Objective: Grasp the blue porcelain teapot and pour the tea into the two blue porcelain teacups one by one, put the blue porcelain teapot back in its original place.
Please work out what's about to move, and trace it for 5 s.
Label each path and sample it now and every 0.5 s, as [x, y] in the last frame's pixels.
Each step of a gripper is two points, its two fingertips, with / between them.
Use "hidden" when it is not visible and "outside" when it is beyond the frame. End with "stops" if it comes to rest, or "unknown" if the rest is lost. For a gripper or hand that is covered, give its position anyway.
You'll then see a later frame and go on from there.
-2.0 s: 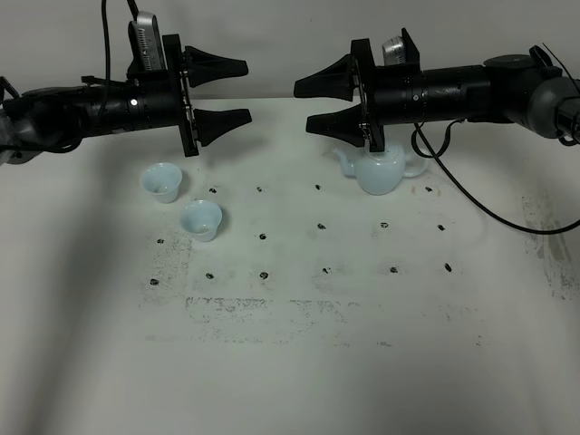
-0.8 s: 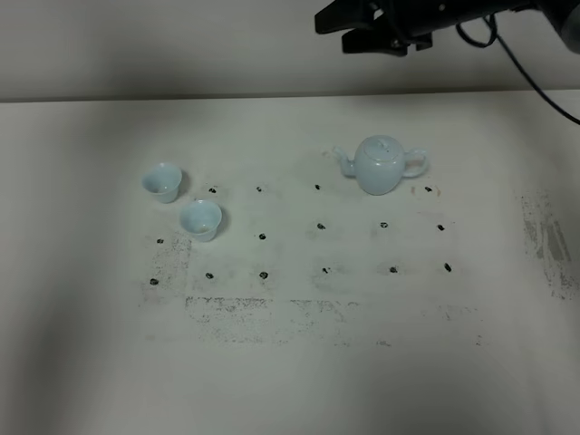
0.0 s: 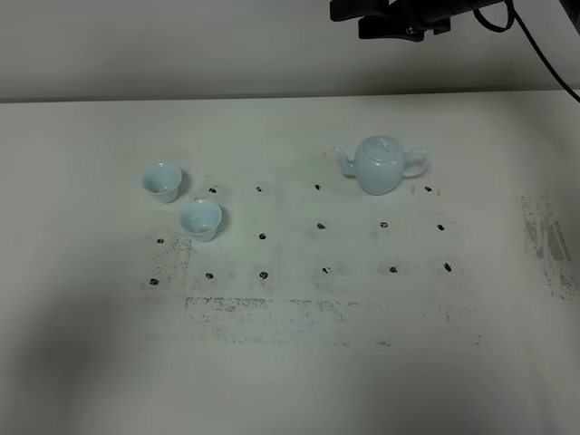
right gripper: [331, 11]/[359, 29] [329, 11]/[358, 29] [331, 11]/[359, 29] [331, 12]/[359, 30] [331, 13]/[360, 30] [335, 19]/[365, 34] [359, 39]/[388, 51] [409, 61]/[428, 78] [426, 59]/[452, 74] [460, 108]/[491, 117] [444, 116]/[475, 123]

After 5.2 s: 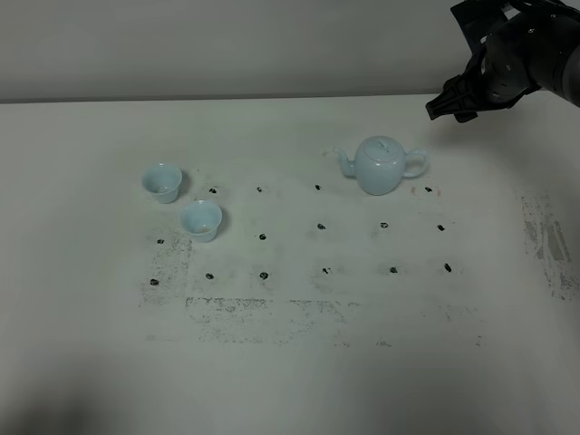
right gripper: [430, 111]/[459, 118] [399, 129]/[428, 138] [391, 147]/[420, 159] [395, 161]/[425, 174] [394, 171]/[426, 188] [427, 169]/[459, 180] [423, 161]/[453, 179] [420, 163]/[446, 176] [403, 169]/[424, 181] [392, 177]/[408, 189] [391, 179]/[406, 193]

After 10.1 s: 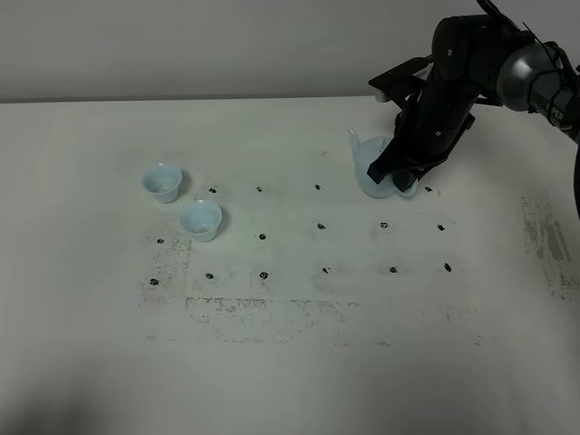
blue porcelain teapot: [381, 166] [367, 149] [338, 143] [318, 136] [294, 119] [261, 107] [234, 106] [218, 112] [202, 118] [192, 126] [191, 129]
right gripper: [397, 181]/[404, 187] [390, 165]/[398, 171] [364, 156]/[371, 160] [345, 146]/[350, 150] [322, 120]/[325, 125] [290, 103]/[292, 108] [263, 99]/[265, 104] [245, 101]/[247, 105] [227, 103]/[230, 108] [214, 106]/[218, 109] [212, 105]/[216, 109]

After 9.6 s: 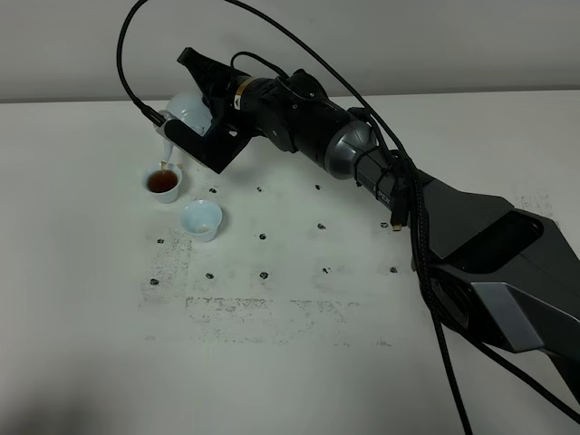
blue porcelain teapot: [189, 122] [189, 127] [194, 97] [195, 75] [189, 106] [209, 135] [224, 146] [250, 116] [277, 83] [326, 138] [319, 162]
right gripper: [206, 99]/[209, 102] [208, 103]/[212, 106] [218, 87]/[222, 91] [224, 81]/[227, 85] [214, 119]/[219, 123] [233, 149]/[239, 153] [248, 160]/[253, 164] [276, 130]/[281, 134] [304, 100]/[309, 103] [355, 146]/[360, 150] [349, 164]/[352, 168]

